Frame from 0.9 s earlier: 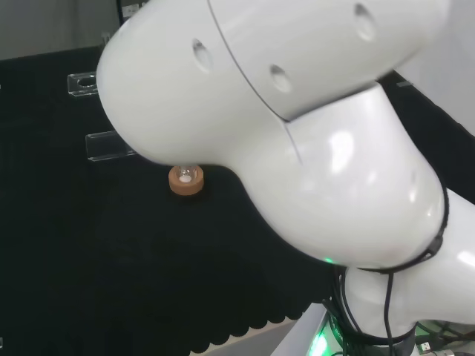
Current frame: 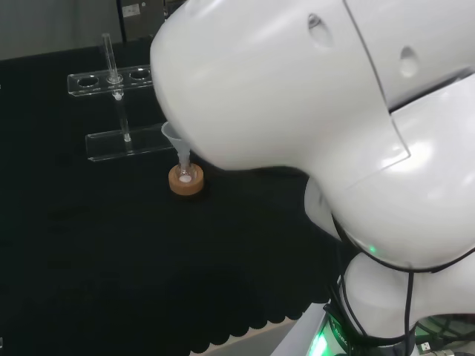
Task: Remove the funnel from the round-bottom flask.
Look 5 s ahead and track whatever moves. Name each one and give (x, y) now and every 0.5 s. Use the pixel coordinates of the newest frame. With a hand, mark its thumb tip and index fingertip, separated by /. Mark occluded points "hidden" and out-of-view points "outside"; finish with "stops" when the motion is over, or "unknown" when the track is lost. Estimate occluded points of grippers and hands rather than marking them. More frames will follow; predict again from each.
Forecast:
five-fingered robot hand: outside outside (201, 138)/(184, 93) (191, 139)/(172, 94) (183, 133)/(164, 88) (180, 119)/(154, 72) (187, 134)/(164, 85) (190, 147)/(170, 96) (185, 151)/(168, 104) (185, 152)/(171, 115) (188, 153)/(179, 131)

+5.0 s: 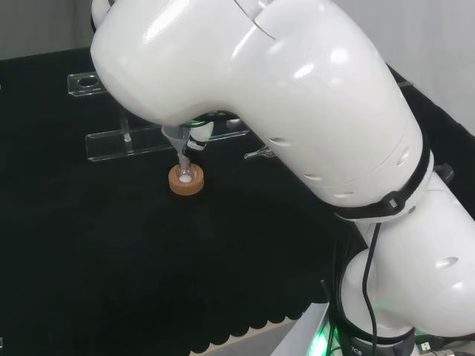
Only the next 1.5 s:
five-fingered robot hand: (188, 153)/(179, 131) (186, 150)/(179, 131) (186, 142)/(178, 125) (186, 129)/(178, 111)

